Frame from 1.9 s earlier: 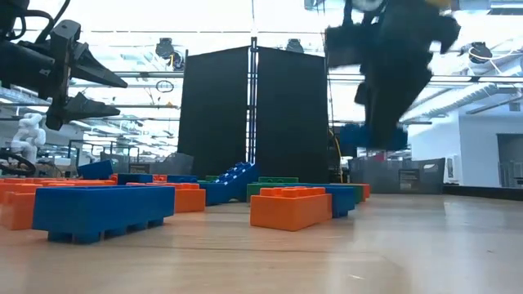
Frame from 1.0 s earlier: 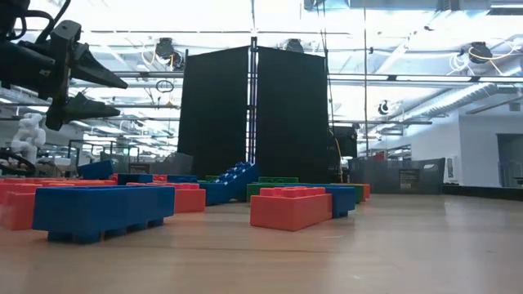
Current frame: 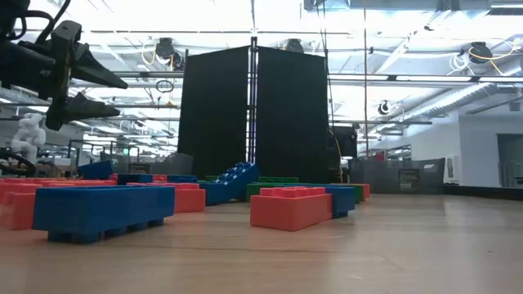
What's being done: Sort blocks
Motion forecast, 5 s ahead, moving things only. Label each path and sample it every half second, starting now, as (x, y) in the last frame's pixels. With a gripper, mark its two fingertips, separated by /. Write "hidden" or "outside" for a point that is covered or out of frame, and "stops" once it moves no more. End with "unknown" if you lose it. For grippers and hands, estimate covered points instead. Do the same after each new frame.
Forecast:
blue brick: (315, 194) (315, 194) (315, 194) (315, 194) (315, 194) (316, 193) (322, 193) (293, 117) hidden hidden hidden
green brick: (344, 194) (344, 194) (344, 194) (344, 194) (344, 194) (353, 195) (417, 196) stops
robot's right gripper: outside (389, 78)/(391, 94) (312, 128)/(308, 137) (305, 162)/(299, 166) (306, 166)/(301, 169) (306, 195)/(302, 194) (308, 196)/(307, 194) (343, 46)/(341, 55) outside outside outside

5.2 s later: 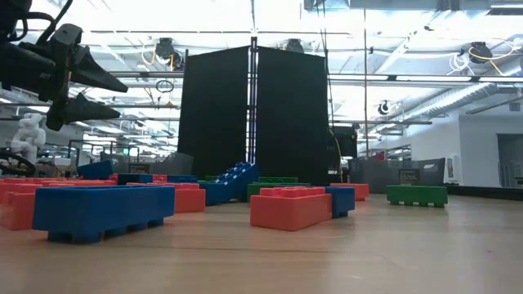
blue brick: (328, 201) (328, 201) (328, 201) (328, 201) (328, 195) (326, 184) (324, 174) hidden hidden hidden hidden
robot's right gripper: outside outside (365, 88)/(374, 99) (283, 138)/(302, 151) (286, 166)/(307, 174) (289, 189)/(310, 194) (304, 208)/(315, 210) (398, 55)/(404, 68) outside outside outside

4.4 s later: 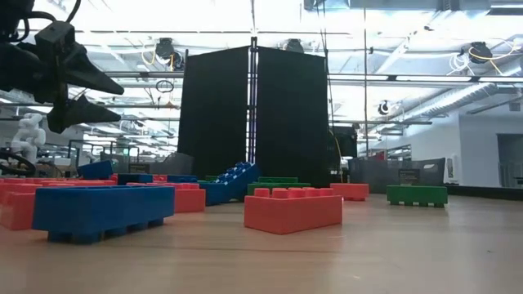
green brick: (276, 193) (276, 193) (276, 193) (276, 193) (276, 193) (276, 193) (276, 193) (275, 193) (266, 191) stops
robot's right gripper: outside outside outside (280, 56)/(293, 66) (233, 111)/(244, 121) (224, 124)/(222, 125) (230, 174)/(223, 172) (249, 185)/(239, 181) (248, 187)/(244, 183) (214, 108)/(215, 109) outside

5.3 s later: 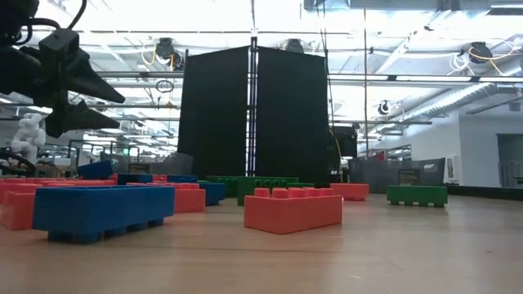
robot's right gripper: outside outside outside outside outside (276, 62)/(289, 75) (240, 145)/(250, 148) (244, 166)/(251, 165) (245, 173)/(251, 170) (254, 201)/(259, 196) (255, 194)/(258, 193)

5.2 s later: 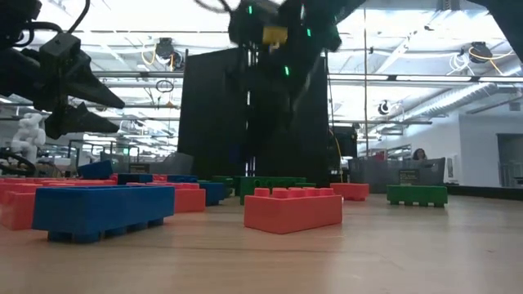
blue brick: (247, 155) (358, 3) hidden hidden hidden hidden hidden hidden hidden hidden hidden
robot's right gripper: (242, 157)/(246, 158) (369, 3)/(367, 15) outside outside outside outside outside outside (271, 40)/(283, 61) (204, 79)/(218, 93) (193, 148)/(210, 156)

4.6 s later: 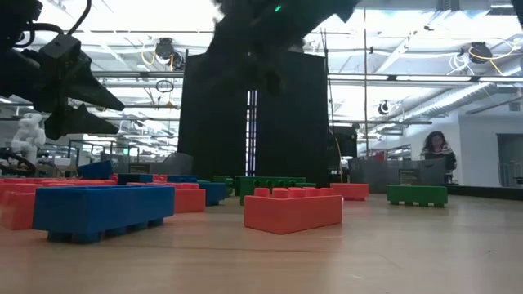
blue brick: (207, 194) (207, 194) (207, 194) (207, 194) (208, 193) (211, 188) (259, 124) (353, 8) hidden hidden hidden
robot's right gripper: (193, 94)/(207, 106) (196, 151)/(213, 158) (202, 171)/(219, 175) (200, 192)/(223, 195) (203, 199)/(226, 199) (210, 198)/(221, 198) (209, 119)/(220, 125) outside/(415, 5) outside outside outside

